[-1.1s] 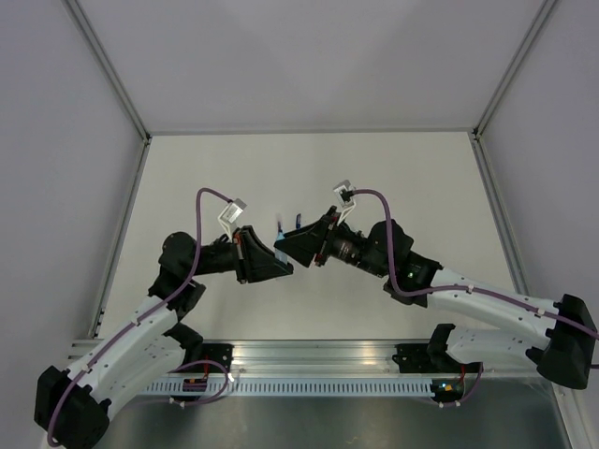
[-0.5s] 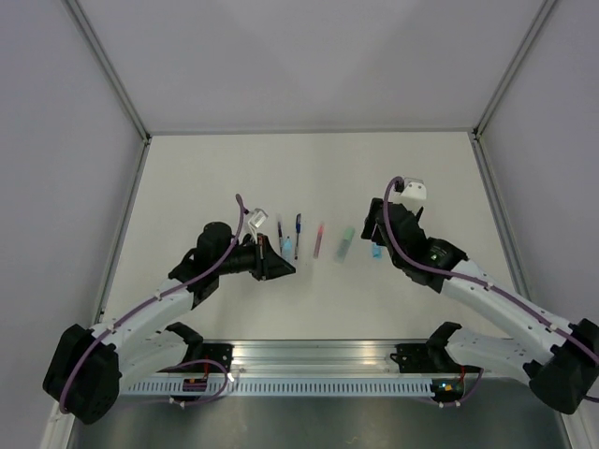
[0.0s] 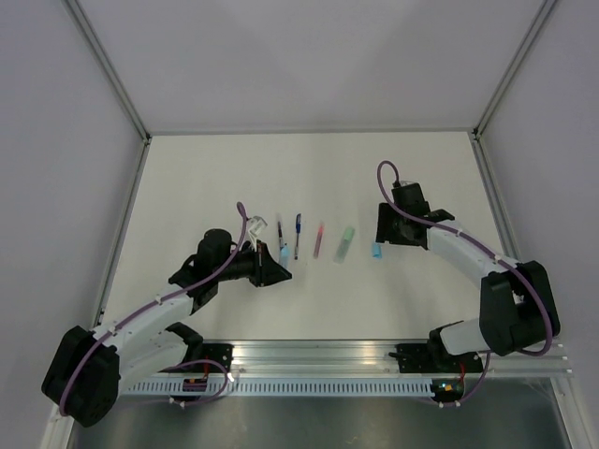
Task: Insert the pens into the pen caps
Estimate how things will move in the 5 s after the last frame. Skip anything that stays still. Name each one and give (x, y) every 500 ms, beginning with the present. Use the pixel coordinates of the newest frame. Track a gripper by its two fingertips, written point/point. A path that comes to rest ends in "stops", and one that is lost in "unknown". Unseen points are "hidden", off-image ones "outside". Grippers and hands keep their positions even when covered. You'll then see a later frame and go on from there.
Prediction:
light blue highlighter cap: (376, 251) (376, 251) (373, 252) (371, 253) (370, 250) (357, 235) (316, 216) (297, 227) (294, 236) (295, 248) (287, 252)
robot's left gripper: (289, 274)/(291, 274) (288, 270)/(289, 271) (287, 271)/(288, 271) (287, 271)/(288, 271) (286, 271)/(288, 272) (298, 278)/(298, 279) (301, 274)/(301, 276) (300, 275)/(299, 276) (299, 275)/(298, 277) (299, 282)/(298, 283) (296, 283)/(296, 284)
robot's right gripper: (379, 238)/(398, 240) (372, 241)/(388, 243) (366, 245)/(377, 245) (364, 248)/(374, 248) (368, 252)/(371, 252) (355, 222)/(359, 222) (315, 211)/(317, 208) (294, 225)/(295, 223) (288, 229)/(289, 227) (295, 249)/(296, 246) (284, 248)/(286, 246)

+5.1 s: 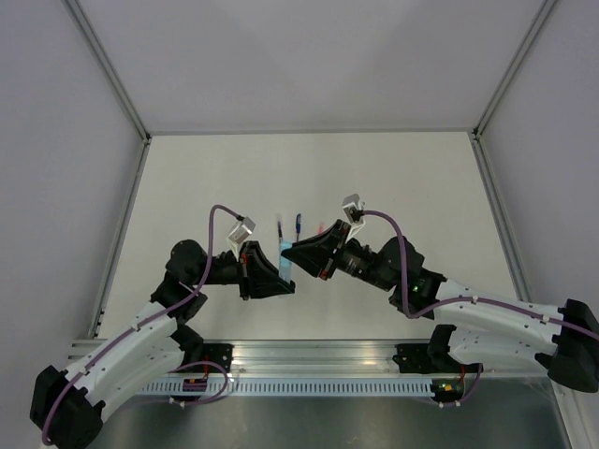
light blue highlighter body: (285, 268) (283, 267) (281, 268) (281, 268) (283, 267) (285, 266) (282, 255) (277, 238) (255, 230) (254, 233) (256, 235)
light blue highlighter cap: (285, 253) (283, 251) (281, 252) (281, 252) (283, 251) (284, 249) (283, 238) (276, 223) (253, 216) hidden (257, 224)
robot's left gripper: (295, 284)/(295, 286) (293, 282)/(293, 284) (292, 283)/(292, 285) (292, 284)/(291, 287) (293, 289)/(292, 291) (297, 282)/(297, 283) (290, 276)/(290, 277) (285, 249)/(286, 250) (258, 241)/(260, 241) (249, 245)/(257, 243) (248, 230)/(273, 227)
robot's right gripper: (283, 251)/(285, 248) (282, 269)/(289, 256) (276, 254)/(287, 236) (265, 245)/(270, 238) (272, 248)/(272, 247) (272, 241)/(273, 239) (276, 236)/(277, 234) (316, 154)/(342, 153) (333, 218)/(360, 213) (336, 220)/(364, 215) (324, 224)/(353, 222)

